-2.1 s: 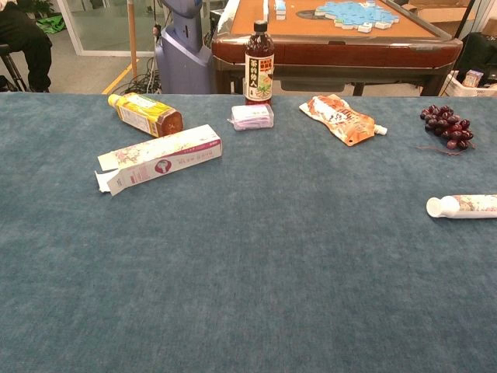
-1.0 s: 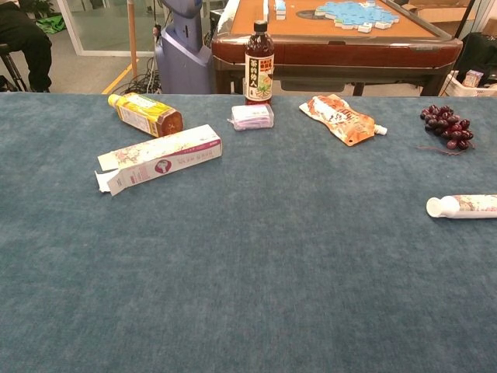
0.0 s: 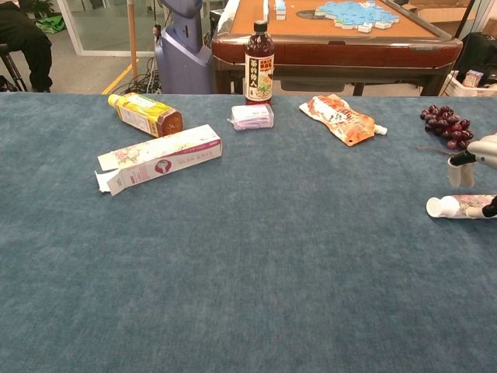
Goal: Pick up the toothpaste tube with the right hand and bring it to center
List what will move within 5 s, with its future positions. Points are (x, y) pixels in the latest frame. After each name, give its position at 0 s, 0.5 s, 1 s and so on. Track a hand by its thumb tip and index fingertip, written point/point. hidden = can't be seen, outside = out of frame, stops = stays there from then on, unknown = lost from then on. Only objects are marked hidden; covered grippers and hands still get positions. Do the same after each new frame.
white floral toothpaste tube: (485, 207) (485, 207) (467, 205) (429, 206) (430, 207) (432, 210) (434, 211) (436, 212) (435, 213) (419, 205) (389, 178)
right robot hand: (467, 211)/(455, 186) (468, 219)/(454, 194) (449, 214)/(439, 193) (412, 214)/(388, 184) (424, 218)/(399, 183) (431, 223)/(409, 192) (426, 220)/(408, 194) (425, 218)/(411, 197) (421, 217)/(409, 197) (403, 206)/(389, 186) (373, 180)/(354, 162)

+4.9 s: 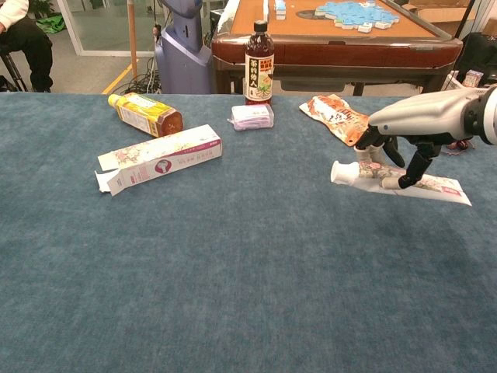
white floral toothpaste tube: (399, 182) (349, 163) (300, 173) (272, 175) (268, 178) (269, 183) (268, 182) (268, 176) (270, 172) (274, 169) (286, 171)
left robot hand: outside (0, 167)/(56, 101) (57, 211)/(141, 147) (93, 224)/(182, 166) (113, 236)/(202, 180) (119, 240)/(205, 186) (118, 245)/(204, 191) (113, 249)/(198, 196) (107, 254)/(191, 205) (107, 252)/(189, 203) (97, 240)/(179, 188)
right robot hand: (382, 183)/(365, 164) (335, 168)/(311, 152) (286, 181)/(259, 166) (258, 183)/(234, 169) (253, 186)/(231, 172) (254, 190)/(231, 176) (251, 190)/(229, 176) (251, 186)/(231, 172) (252, 182)/(234, 169) (256, 178)/(237, 164) (268, 179)/(250, 164)

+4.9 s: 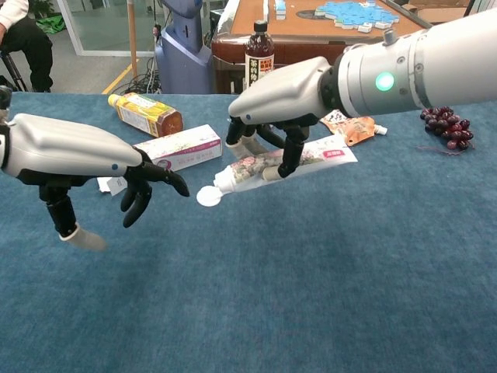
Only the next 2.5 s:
white floral toothpaste tube: (281, 166) (305, 192) (289, 210) stops
left robot hand: (105, 246)/(187, 195) (68, 217)/(145, 162) (40, 215)/(116, 156) (12, 185)/(75, 120) outside outside
right robot hand: (263, 174)/(244, 159) (289, 200)/(274, 184) (292, 194)/(262, 183) (335, 163)/(302, 112) outside outside

